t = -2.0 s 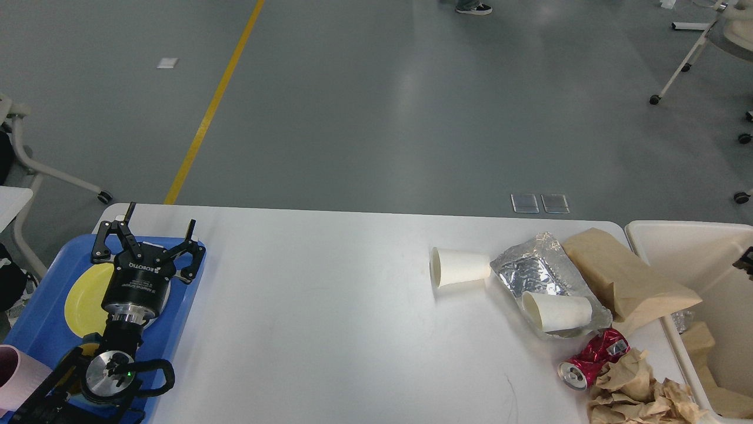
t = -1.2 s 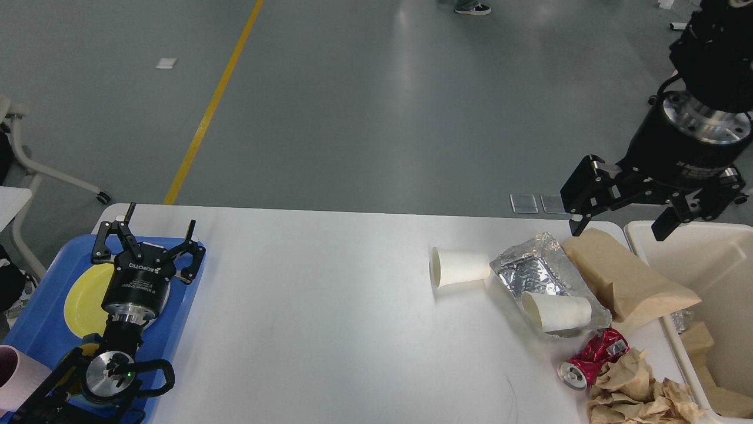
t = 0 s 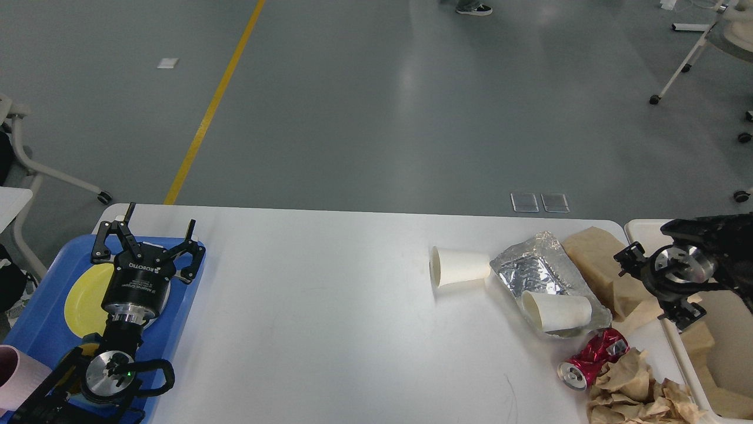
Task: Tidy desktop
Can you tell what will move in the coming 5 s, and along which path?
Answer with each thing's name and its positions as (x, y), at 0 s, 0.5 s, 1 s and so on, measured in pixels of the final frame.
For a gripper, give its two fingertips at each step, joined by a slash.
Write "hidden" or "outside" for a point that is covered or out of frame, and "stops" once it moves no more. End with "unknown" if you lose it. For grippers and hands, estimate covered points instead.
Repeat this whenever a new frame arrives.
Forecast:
brown paper bag: (627, 279) (621, 280) (613, 284) (615, 282) (676, 263) (691, 278) (729, 278) (723, 332) (719, 358) (720, 369) (720, 375)
robot's right gripper: (626, 275)/(663, 314) (624, 306)/(628, 311) (631, 314)/(631, 314) (641, 297)/(641, 297) (715, 265)/(715, 265) (730, 279)/(730, 279) outside outside outside outside (678, 250)/(737, 271)

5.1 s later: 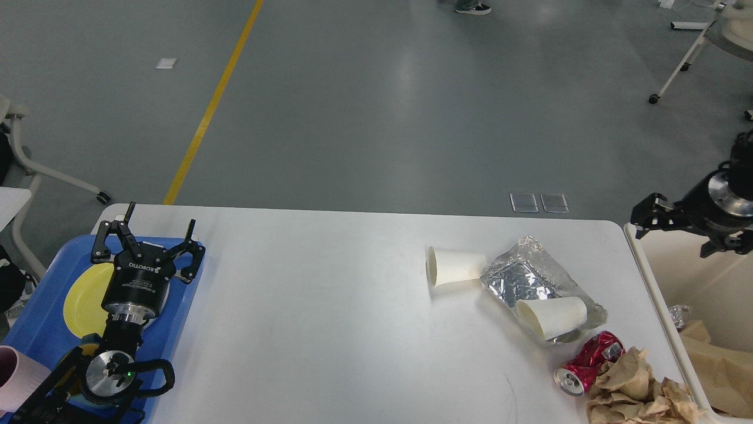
crumpled brown paper: (642, 395) (642, 395) (642, 395) (642, 395) (643, 395) (646, 399) (647, 402) (656, 397) (687, 365) (713, 313) hidden
robot's right gripper: (644, 237)/(704, 253) (574, 211)/(643, 223) (624, 263)/(705, 281) (652, 340)/(722, 372) (620, 377)/(676, 412) (632, 397)/(668, 422) (636, 416)/(636, 416) (644, 418)/(644, 418) (700, 363)/(700, 363) (713, 316)/(713, 316) outside

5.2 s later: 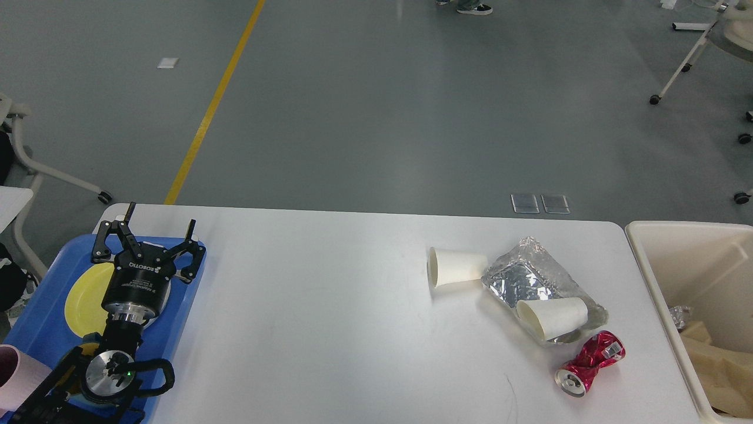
crumpled brown paper: hidden (737, 367) (734, 359) (727, 371) (722, 386) stops
robot's right gripper: outside outside (741, 342)/outside (737, 329)/outside (718, 256)/outside (604, 256)/(668, 261) (563, 227)/(635, 234) (560, 255)/(629, 265) (552, 288)/(603, 315) (543, 322)/(581, 363) (517, 287)/(521, 333)

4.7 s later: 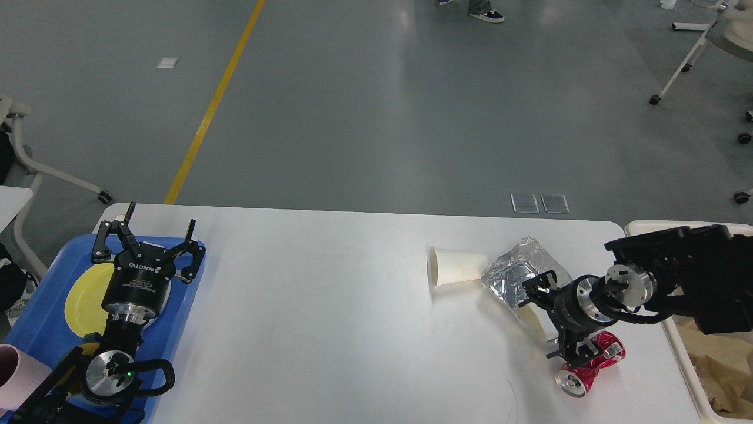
silver foil tray: (542, 290) (543, 290) (544, 289) (540, 287) (549, 283) (569, 249) (562, 252) (631, 241) (715, 264) (731, 312) (729, 351)
white paper cup: (552, 318) (557, 319) (559, 319) (565, 309) (577, 298) (601, 243) (559, 251) (628, 245) (728, 257) (748, 299) (744, 338)
robot's right gripper: (522, 308)/(548, 353) (510, 286)/(507, 330) (503, 290)/(497, 328) (505, 319)/(505, 319) (521, 320)/(521, 320) (576, 291)/(576, 291) (596, 293)/(596, 293) (620, 278)/(620, 278) outside outside outside

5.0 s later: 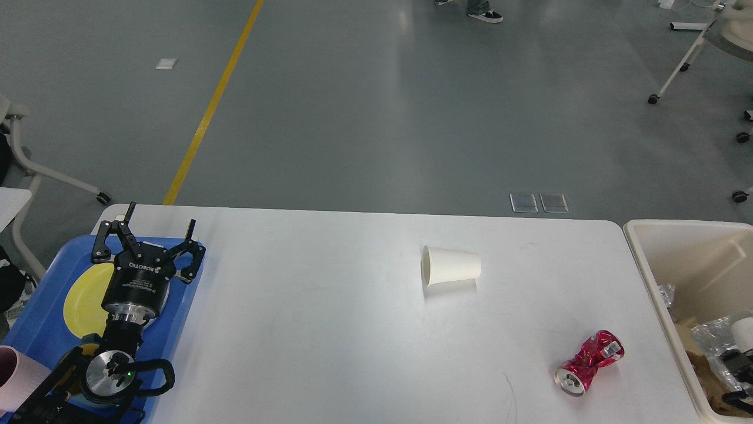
silver foil tray: (730, 351) (725, 351) (727, 365) (730, 377) stops
white paper cup: (745, 338) (740, 344) (729, 364) (721, 380) stops
robot's right gripper: outside (748, 377)/outside outside (735, 306)/outside (644, 276)/(708, 294) (581, 265)/(654, 270) (587, 254)/(663, 270) (590, 255)/(666, 271) (594, 293)/(661, 316) (571, 346)/(619, 379) (574, 346)/(618, 378)

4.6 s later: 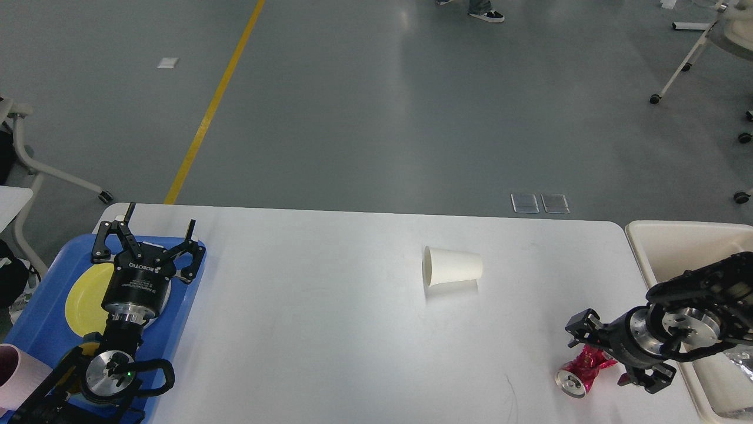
crushed red can: (589, 363) (591, 364) (593, 366) (606, 362) (629, 343) (653, 325) (701, 324) (751, 327) hidden hidden (739, 400)
robot's right gripper: (572, 345)/(618, 379) (570, 348)/(613, 380) (583, 352)/(590, 358) (596, 358)/(596, 358) (610, 338)/(610, 338) (634, 308)/(634, 308) (691, 294)/(691, 294) outside outside outside outside

